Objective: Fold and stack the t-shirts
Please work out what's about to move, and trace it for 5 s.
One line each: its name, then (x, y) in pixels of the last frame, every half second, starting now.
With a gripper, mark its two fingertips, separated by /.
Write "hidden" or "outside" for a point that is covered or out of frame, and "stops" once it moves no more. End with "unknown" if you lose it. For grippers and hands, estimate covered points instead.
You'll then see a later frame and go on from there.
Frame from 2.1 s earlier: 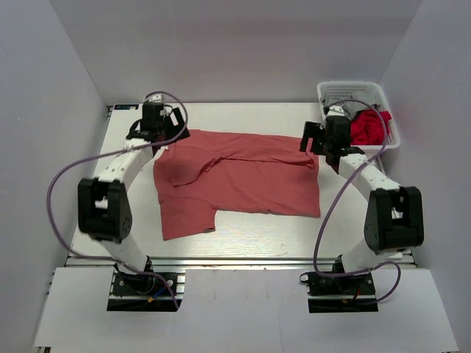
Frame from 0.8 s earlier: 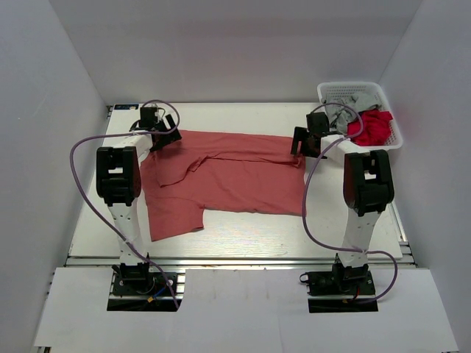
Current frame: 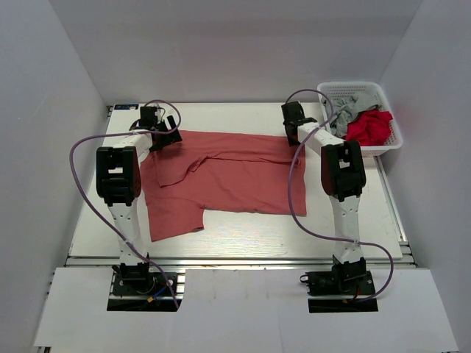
robot's right gripper: (298, 143)/(305, 141) (308, 140)/(308, 140) (307, 132)/(307, 132) (307, 130)/(307, 130) (301, 131)/(309, 133) (280, 139)/(290, 140) (290, 160)/(300, 162) (294, 161)/(294, 161) (299, 152)/(299, 152) (302, 154)/(302, 154) (298, 162)/(311, 165)

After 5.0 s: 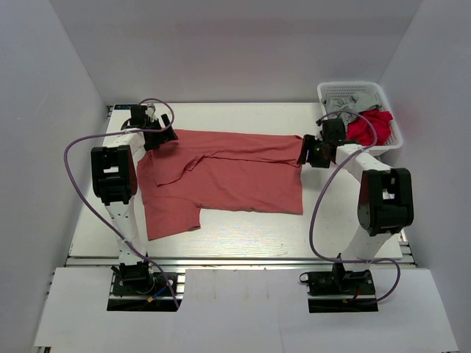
salmon red t-shirt: (215, 177) (215, 177) (215, 169) (217, 162) (217, 162) (217, 161) stops
robot's left gripper: (159, 146)/(177, 138) (159, 146)/(176, 138) (161, 137)/(178, 131) (156, 131)/(174, 127) (146, 181)/(165, 169) (147, 229)/(162, 215) (154, 221)/(156, 220) (156, 218)/(156, 218) (158, 217)/(158, 217) (161, 202)/(161, 202) (162, 191)/(162, 191)
robot's right gripper: (298, 162)/(311, 165) (278, 150)/(294, 154) (281, 138)/(297, 145) (280, 125)/(298, 127) (287, 159)/(307, 164) (297, 166)/(318, 173) (300, 173)/(321, 181) (297, 188)/(318, 196) (290, 191)/(304, 197) (297, 194)/(297, 194) (298, 187)/(298, 187)

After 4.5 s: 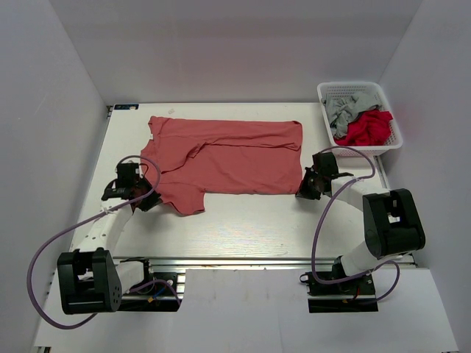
salmon red t-shirt: (218, 160) (220, 158) (221, 157) (222, 156) (222, 155) (222, 151) (223, 147) stops
robot's left gripper: (161, 200)/(161, 200) (162, 189)/(162, 189) (163, 165)/(163, 165) (163, 165)/(163, 165) (163, 159)/(163, 159) (163, 137)/(163, 137) (160, 133)/(160, 133) (156, 122)/(156, 122) (159, 125)/(164, 120) (149, 133)/(165, 121) (184, 147)/(205, 148)
robot's right gripper: (297, 194)/(297, 194) (298, 186)/(298, 186) (298, 178)/(302, 179) (297, 190)/(304, 192) (298, 184)/(298, 184) (297, 158)/(297, 158) (302, 143)/(302, 143) (305, 145)/(305, 145) (298, 139)/(311, 143) (288, 132)/(307, 136) (271, 151)/(288, 154)

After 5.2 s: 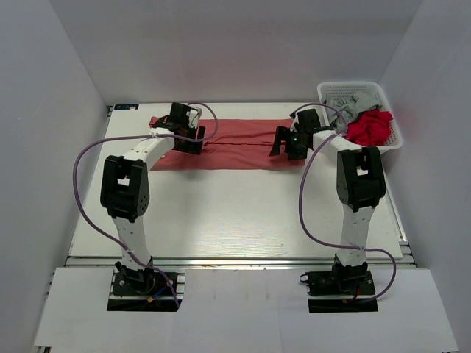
salmon red t-shirt: (224, 144) (224, 144) (224, 144) (224, 143) (224, 143) (225, 142) (226, 143) (228, 143) (233, 152) (238, 163) (241, 172)
robot's left gripper: (182, 149)/(199, 153) (183, 155)/(194, 158) (190, 153)/(190, 153) (193, 133)/(193, 133) (202, 127)/(204, 129) (190, 118)/(207, 129) (175, 124)/(197, 122) (174, 151)/(193, 145) (195, 126)/(211, 121) (225, 121)/(238, 118) (225, 120)/(238, 115)
robot's right gripper: (271, 155)/(288, 158) (271, 155)/(289, 158) (272, 154)/(289, 158) (272, 153)/(289, 157) (272, 152)/(289, 156) (272, 152)/(290, 156) (275, 145)/(293, 148) (272, 154)/(289, 157) (242, 220)/(259, 213) (210, 250)/(219, 235) (207, 226)/(221, 211)

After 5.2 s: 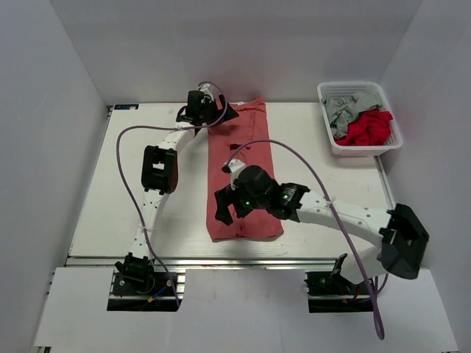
robot's left gripper: (224, 120)/(238, 115) (200, 149)/(221, 146) (216, 208)/(236, 212) (227, 231)/(240, 235) (238, 232)/(238, 232) (252, 230)/(252, 230) (243, 234)/(262, 245) (233, 229)/(253, 240) (207, 239)/(224, 241) (221, 235)/(222, 235) (222, 237)/(222, 237)
robot's right gripper: (216, 217)/(233, 204) (267, 214)/(290, 214) (274, 217)/(296, 216) (283, 212)/(306, 215) (284, 214)/(307, 216) (282, 216)/(303, 218) (284, 214)/(306, 217) (282, 214)/(304, 216) (274, 228)/(293, 227) (273, 229)/(284, 229) (277, 235)/(277, 235)

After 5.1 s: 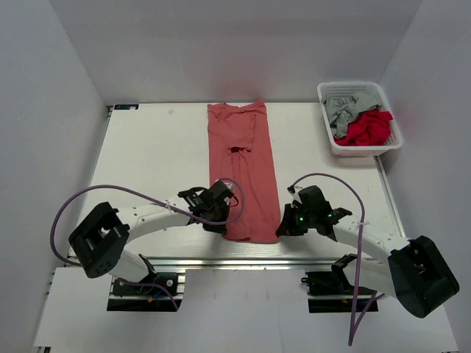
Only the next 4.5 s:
salmon red t-shirt: (243, 173) (240, 158) (239, 150) (238, 146) stops
robot's left gripper: (225, 232)/(225, 232) (223, 195)/(223, 195) (218, 157)/(218, 157) (217, 147)/(217, 147) (209, 139)/(227, 139) (190, 146)/(211, 144) (180, 177)/(201, 173) (181, 179)/(202, 175) (184, 180)/(205, 177) (197, 182)/(217, 180)
robot's right gripper: (277, 232)/(277, 232) (268, 191)/(268, 191) (265, 155)/(265, 155) (265, 145)/(265, 145) (257, 139)/(269, 140) (245, 143)/(261, 141) (224, 160)/(238, 157) (220, 135)/(237, 133) (233, 126)/(251, 123) (241, 146)/(259, 143)

